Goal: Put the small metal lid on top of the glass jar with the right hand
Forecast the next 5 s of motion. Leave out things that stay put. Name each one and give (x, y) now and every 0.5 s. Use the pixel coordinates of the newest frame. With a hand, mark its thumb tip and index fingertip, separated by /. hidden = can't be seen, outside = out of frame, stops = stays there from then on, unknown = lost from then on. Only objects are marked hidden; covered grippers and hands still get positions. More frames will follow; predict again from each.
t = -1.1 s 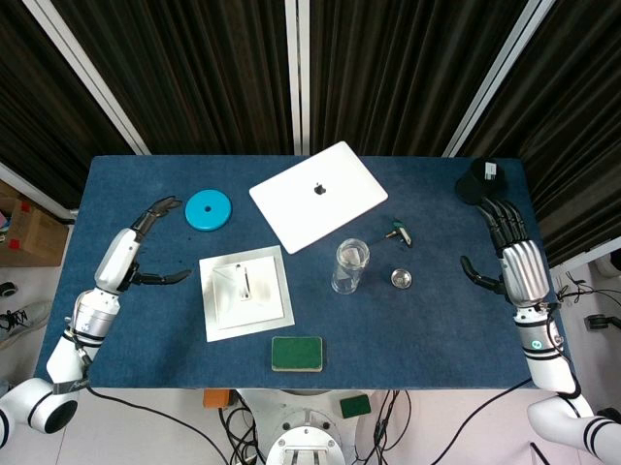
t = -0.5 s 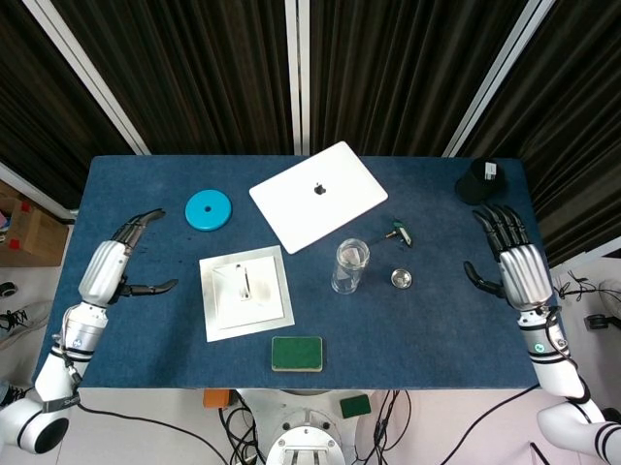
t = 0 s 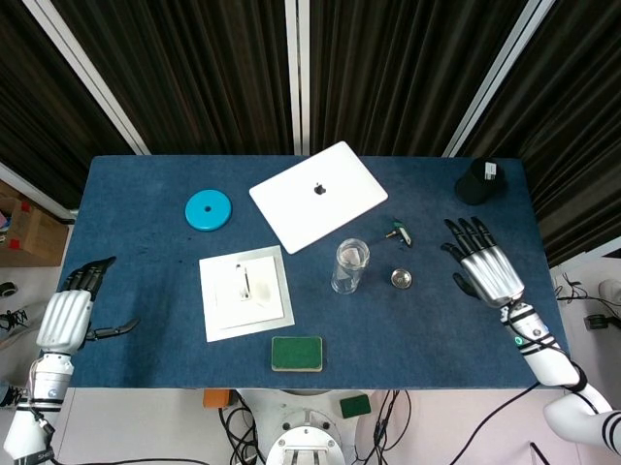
small metal lid: (401, 279) (401, 279) (401, 279) (401, 279) (401, 279) (402, 279) (403, 278) (409, 259) (400, 238) (376, 240) (362, 246)
left robot hand: (137, 321)/(115, 258) (133, 327)/(115, 264) (135, 327)/(116, 265) (137, 327)/(118, 265) (138, 328)/(119, 266) stops
right robot hand: (455, 275)/(441, 246) (422, 284)/(411, 264) (408, 283)/(402, 267) (405, 282)/(400, 268) (403, 281)/(399, 268) (402, 281)/(399, 268) (403, 280)/(400, 268) (410, 262)/(407, 249) (403, 241)/(399, 228) (377, 243)/(371, 231) (363, 247)/(356, 236)

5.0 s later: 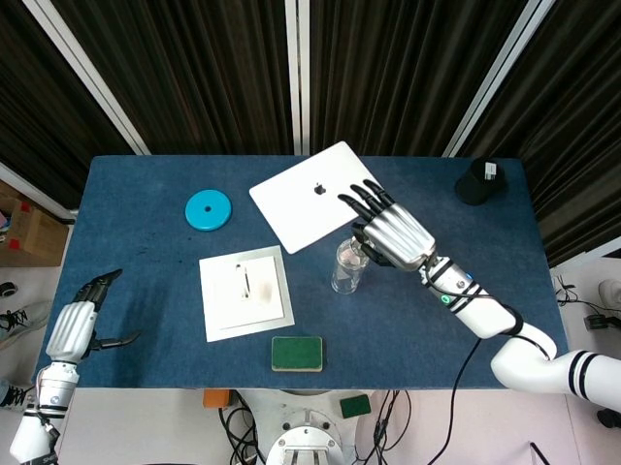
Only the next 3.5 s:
right robot hand: (363, 247)/(356, 236) (354, 251)/(346, 240) (353, 253)/(345, 242) (356, 253)/(348, 241) (354, 254)/(346, 242) (354, 254)/(345, 241) (358, 256)/(337, 232) (387, 255)/(364, 209)

